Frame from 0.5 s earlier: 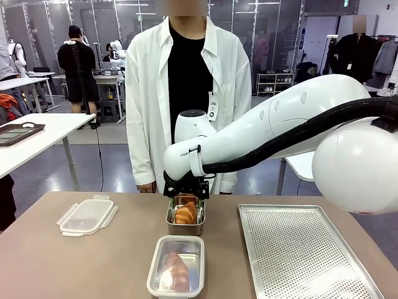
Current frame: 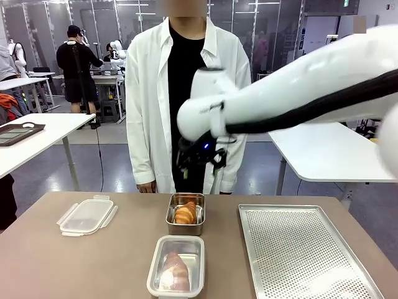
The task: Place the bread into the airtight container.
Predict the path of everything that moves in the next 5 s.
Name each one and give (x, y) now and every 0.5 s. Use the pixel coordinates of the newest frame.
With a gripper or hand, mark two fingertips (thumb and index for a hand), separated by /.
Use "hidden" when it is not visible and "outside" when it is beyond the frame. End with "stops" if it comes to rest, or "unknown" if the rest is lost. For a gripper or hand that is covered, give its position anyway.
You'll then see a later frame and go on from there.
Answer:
clear plastic lid: (88, 216) (100, 206) (112, 195) (138, 190) (185, 192) (185, 206) stops
human hand on the left: (155, 191)/(151, 197) (148, 182)/(143, 187) (141, 174)/(135, 178) (146, 174)/(139, 179) (167, 190)/(159, 197) (171, 201)/(158, 207) (172, 203)/(163, 210) (182, 218)/(177, 227) (182, 216)/(177, 223) (163, 198)/(158, 201) (155, 189)/(150, 192)
human hand on the right: outside outside outside (169, 178)/(175, 185) (203, 190)/(210, 196) (201, 204)/(212, 213) (201, 203)/(208, 218) (187, 196)/(188, 204) (181, 184)/(181, 195) (217, 173)/(223, 182) (234, 178)/(241, 182)
robot's right gripper: (212, 178)/(186, 178) (262, 144)/(235, 146) (343, 121)/(316, 123) outside/(371, 114) stops

